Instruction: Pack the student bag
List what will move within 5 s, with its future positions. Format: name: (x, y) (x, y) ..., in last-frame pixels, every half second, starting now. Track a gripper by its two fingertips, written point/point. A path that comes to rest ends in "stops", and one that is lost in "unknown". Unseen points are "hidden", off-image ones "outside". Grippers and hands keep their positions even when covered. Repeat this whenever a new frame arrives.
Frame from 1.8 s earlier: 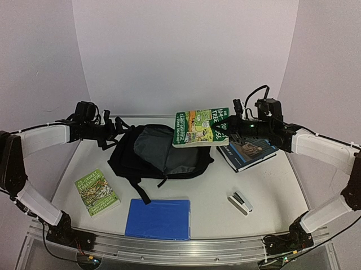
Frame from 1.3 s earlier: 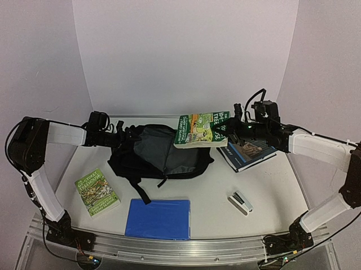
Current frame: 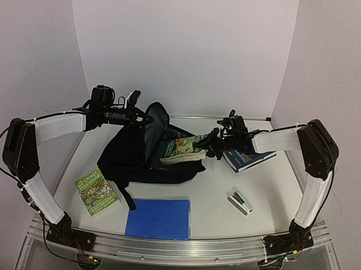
dark green paperback book: (184, 149) (174, 151) (163, 152) (152, 153) (157, 154) (158, 154) (155, 153) (151, 152) stops
black backpack: (148, 152) (149, 152) (151, 153) (152, 154) (152, 154) (152, 154) (152, 154) (152, 154) (153, 156) (152, 159) (152, 159)
robot's left gripper: (153, 120)/(153, 120) (157, 120)/(157, 120) (161, 122)/(161, 122) (164, 122)/(164, 122) (161, 124)/(161, 123) (160, 124)/(160, 124) (160, 124)/(160, 124) (160, 125)/(160, 124) (141, 131)/(141, 131) (120, 154)/(122, 152) (115, 160)/(127, 151)
robot's right gripper: (195, 146)/(197, 149) (181, 141)/(182, 145) (164, 145)/(165, 149) (160, 151)/(165, 157) (170, 144)/(181, 152) (175, 148)/(182, 153) (175, 154)/(180, 158) (165, 152)/(169, 155) (176, 140)/(184, 144) (200, 125)/(214, 132) (216, 128)/(232, 135)

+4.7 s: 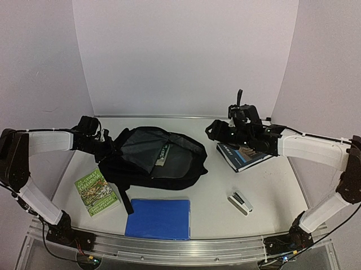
dark blue Humor hardcover book: (246, 150) (246, 150) (246, 150) (246, 150) (246, 150) (246, 149) (245, 148) (245, 143) (242, 133) (228, 128) (207, 130)
robot's left gripper: (119, 157)/(122, 154) (113, 156)/(127, 145) (108, 142)/(122, 131) (109, 146)/(121, 134) (109, 146)/(121, 134) (109, 146)/(121, 134) (109, 146)/(121, 135) (109, 147)/(121, 135) (117, 142)/(127, 131) (156, 135)/(166, 127) (172, 136)/(178, 128)
robot's right gripper: (207, 130)/(222, 137) (220, 128)/(237, 135) (244, 130)/(261, 142) (257, 150)/(266, 159) (258, 151)/(264, 158) (258, 152)/(262, 157) (259, 152)/(261, 156) (261, 144)/(261, 144) (259, 131)/(259, 131) (242, 119)/(242, 119) (222, 119)/(222, 119)

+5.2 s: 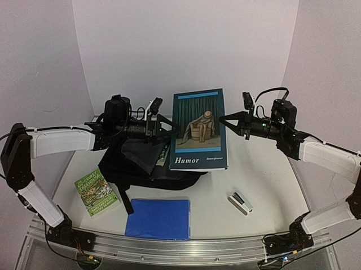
dark blue Humor hardcover book: (199, 130) (200, 131) (197, 130) (194, 135) (191, 141) (185, 164) (189, 184) (192, 170) (196, 156) (200, 141) (203, 140)
robot's left gripper: (175, 137)/(180, 129) (176, 140)/(182, 132) (175, 144)/(182, 136) (179, 136)/(180, 134) (174, 146)/(176, 143) (164, 167)/(165, 165) (171, 180)/(172, 178) (173, 180)/(174, 179) (161, 167)/(168, 164) (121, 142)/(134, 132) (119, 156)/(131, 142)
robot's right gripper: (220, 120)/(220, 120) (219, 119)/(219, 119) (219, 119)/(219, 119) (218, 118)/(218, 119) (222, 114)/(226, 124) (225, 117)/(235, 121) (212, 141)/(217, 144) (209, 150)/(210, 151) (207, 152)/(207, 152) (227, 121)/(228, 122) (243, 116)/(244, 117)

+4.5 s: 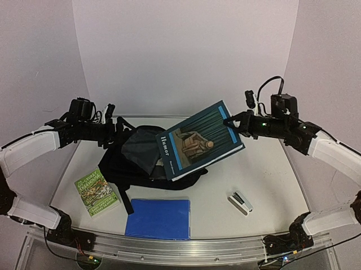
dark green paperback book: (151, 152) (150, 152) (149, 152) (146, 153) (144, 153) (141, 153) hidden hidden hidden hidden hidden
black backpack: (152, 159) (152, 158) (152, 157) (149, 155) (148, 155) (146, 155) (143, 155) (141, 155) (142, 155) (142, 156) (146, 155)
dark blue Humor hardcover book: (200, 141) (203, 140) (205, 139) (200, 146) (192, 147) (184, 146) (176, 147) (165, 148) (142, 149) (132, 151) (138, 152)
light green paperback book: (97, 193) (97, 193) (97, 193) (96, 193) (95, 194) (94, 194) (92, 196) stops
robot's left gripper: (123, 140)/(136, 131) (119, 156)/(130, 142) (130, 148)/(130, 148) (129, 133)/(129, 133) (133, 132)/(133, 132) (137, 129)/(137, 129) (136, 126)/(136, 126) (137, 126)/(137, 126) (145, 128)/(145, 128) (142, 129)/(142, 129) (119, 142)/(119, 142)
robot's right gripper: (225, 122)/(226, 123) (243, 115)/(244, 116) (241, 125)/(242, 126) (228, 140)/(229, 141) (219, 146)/(219, 148) (213, 141)/(213, 142) (204, 145)/(204, 147) (192, 143)/(193, 144) (162, 143)/(163, 144) (154, 148)/(162, 154) (163, 151)/(178, 160)

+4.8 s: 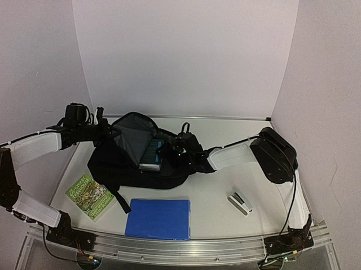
black backpack: (141, 155) (156, 155) (171, 156) (178, 157) (178, 157) (178, 157) (178, 157) (178, 157) (179, 157) stops
dark blue Humor hardcover book: (133, 152) (148, 151) (164, 150) (171, 152) (171, 152) (171, 152) (171, 152) (171, 152) (171, 152) (174, 151) (174, 150)
light green paperback book: (91, 197) (91, 197) (91, 197) (91, 197) (91, 197) (91, 197) (93, 196) (100, 193) (110, 192) (120, 194) (121, 194)
blue folder: (158, 219) (158, 219) (158, 219) (158, 219) (158, 219) (158, 219) (158, 219) (158, 219) (160, 219) (170, 219) (170, 219)
robot's left gripper: (120, 133)/(120, 133) (125, 152)/(125, 152) (151, 152)/(151, 152) (133, 146)/(145, 136) (83, 175)/(96, 158) (64, 199)/(76, 181) (69, 202)/(81, 184) (80, 190)/(92, 175) (93, 186)/(103, 173) (101, 190)/(113, 179) (101, 193)/(110, 184)
robot's right gripper: (158, 151)/(171, 159) (172, 151)/(189, 160) (205, 149)/(222, 159) (203, 131)/(221, 140) (183, 128)/(201, 134) (179, 131)/(196, 137) (178, 131)/(195, 138) (176, 134)/(192, 140) (165, 142)/(180, 147) (139, 184)/(151, 187) (133, 190)/(143, 192)

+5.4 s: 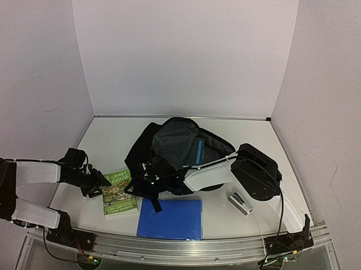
light green paperback book: (119, 193) (116, 191) (115, 191) (114, 191) (114, 191) (124, 182) (135, 173) (145, 165) (149, 166) (154, 146) (173, 136)
robot's left gripper: (103, 192)/(110, 184) (101, 189)/(107, 182) (98, 192)/(105, 185) (97, 193)/(104, 186) (83, 174)/(97, 158) (79, 140)/(93, 126) (108, 141)/(115, 129) (130, 155)/(137, 146) (136, 151)/(137, 149) (139, 140)/(140, 137) (159, 125)/(159, 123)
robot's right gripper: (126, 191)/(136, 194) (125, 190)/(130, 192) (122, 188)/(125, 189) (121, 188)/(123, 189) (120, 184)/(122, 185) (133, 140)/(135, 141) (161, 145)/(162, 146) (160, 154)/(161, 155) (164, 155)/(166, 156) (197, 119)/(205, 125) (214, 128)/(217, 135)

